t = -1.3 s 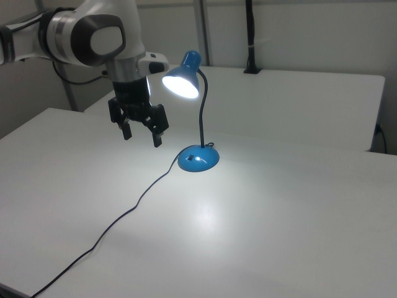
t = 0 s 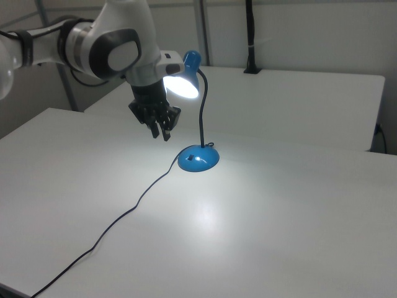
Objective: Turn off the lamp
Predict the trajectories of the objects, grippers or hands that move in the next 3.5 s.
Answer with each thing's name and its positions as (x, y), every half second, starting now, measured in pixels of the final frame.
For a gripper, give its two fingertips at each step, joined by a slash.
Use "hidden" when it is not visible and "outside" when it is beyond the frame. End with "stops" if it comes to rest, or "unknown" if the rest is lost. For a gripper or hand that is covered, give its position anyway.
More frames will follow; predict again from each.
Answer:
gripper: (168, 139)/(158, 137) (175, 143)/(175, 143) (187, 154)/(187, 154) (192, 156)/(192, 156) (192, 155)/(192, 155) (189, 155)/(189, 155) (186, 158)/(186, 158) (174, 171)/(173, 171)

